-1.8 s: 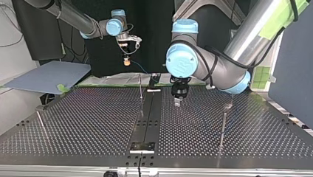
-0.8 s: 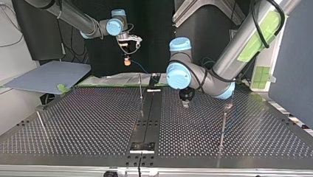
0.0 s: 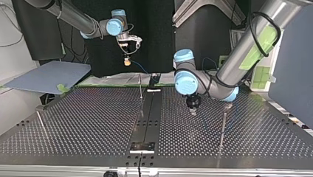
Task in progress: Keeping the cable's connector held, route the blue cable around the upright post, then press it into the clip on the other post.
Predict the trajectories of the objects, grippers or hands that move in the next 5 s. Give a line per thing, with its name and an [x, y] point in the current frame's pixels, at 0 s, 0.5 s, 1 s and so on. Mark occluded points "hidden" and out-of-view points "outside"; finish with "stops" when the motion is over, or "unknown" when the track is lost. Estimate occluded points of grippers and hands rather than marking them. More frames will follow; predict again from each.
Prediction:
robot's left gripper: [195, 109] [194, 106] [194, 100] [193, 94] [190, 89] [187, 83] [182, 82] [176, 79] [176, 82] [176, 83] [173, 86]

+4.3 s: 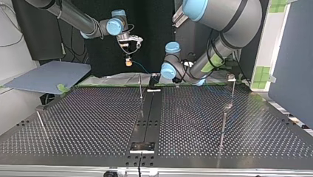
robot's left gripper: [177, 83] [174, 86] [169, 83] [164, 82] [160, 80] [157, 78] [154, 75] [150, 74] [152, 75] stops

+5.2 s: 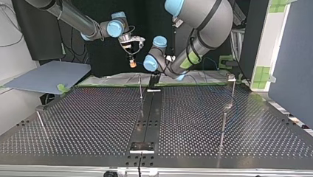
robot's left gripper: [154, 74] [152, 71] [146, 70] [147, 72] [149, 75] [150, 76] [150, 78] [152, 80] [151, 81] [153, 82] [155, 84]
robot's right gripper: [133, 63] [133, 63] [132, 61] [130, 62] [127, 65] [126, 67] [125, 70] [123, 72] [123, 75] [122, 75] [120, 78]

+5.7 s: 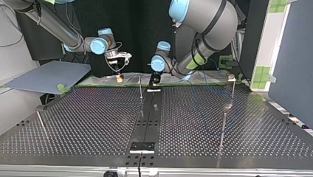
blue cable: [193, 96] [192, 96] [188, 96] [186, 97] [185, 98] [183, 99] [183, 100] [183, 100] [183, 100] [185, 99] [188, 97]
robot's left gripper: [153, 84] [153, 84] [151, 82] [151, 89] [154, 90] [154, 91] [155, 92] [155, 92] [155, 92] [153, 88] [149, 81]
robot's right gripper: [120, 78] [118, 78] [115, 80] [114, 82] [111, 86] [110, 87] [109, 89] [110, 90] stops

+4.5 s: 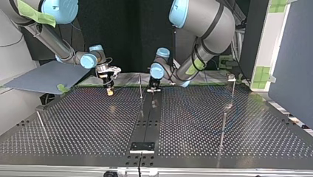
robot's left gripper: [153, 88] [149, 81] [148, 76] [145, 78] [143, 76] [143, 75] [144, 76] [143, 77] [140, 76] [138, 74] [138, 74]

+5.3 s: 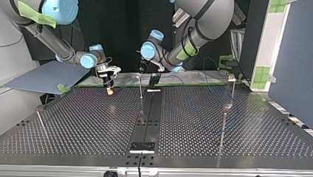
robot's left gripper: [138, 74] [138, 74] [137, 73] [130, 64] [130, 54] [143, 62] [165, 67] [175, 60] [181, 50] stops

